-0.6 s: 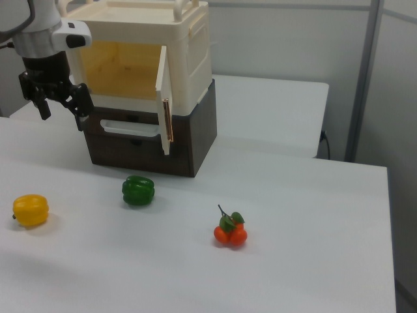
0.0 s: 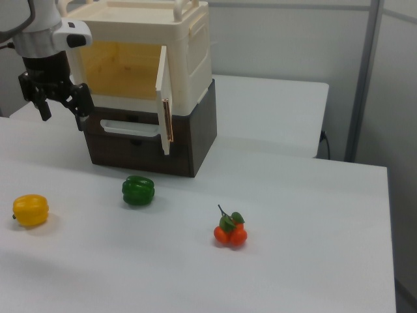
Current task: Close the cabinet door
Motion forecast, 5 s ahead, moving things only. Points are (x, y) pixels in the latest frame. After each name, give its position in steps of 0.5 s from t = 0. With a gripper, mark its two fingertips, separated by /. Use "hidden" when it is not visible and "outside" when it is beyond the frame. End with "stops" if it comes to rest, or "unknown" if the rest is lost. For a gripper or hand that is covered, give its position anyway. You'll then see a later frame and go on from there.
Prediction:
cream cabinet door with copper handle: (164, 97) (164, 97) (164, 97) (164, 97) (158, 96) (152, 95) (140, 90) (129, 85) (121, 79) (122, 73) (123, 71)
gripper: (83, 129)/(50, 120) (78, 138)/(71, 136) (130, 167)/(130, 167) (198, 143)/(198, 143) (197, 122)/(196, 122) (181, 114)/(180, 114) (148, 103)/(148, 103) (119, 95)/(119, 94) (112, 86)/(112, 86) (113, 76)/(113, 76) (117, 68)/(117, 68)

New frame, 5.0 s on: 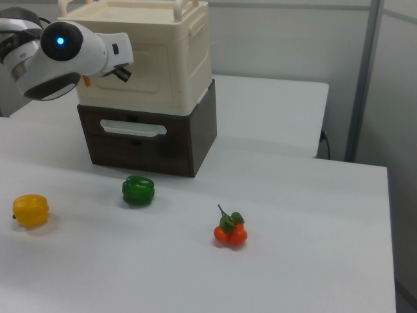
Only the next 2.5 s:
gripper: (117, 68)/(117, 68) (118, 67)/(118, 67) (107, 91)/(104, 90) (118, 154)/(92, 144) (88, 136)/(54, 118) (29, 114)/outside

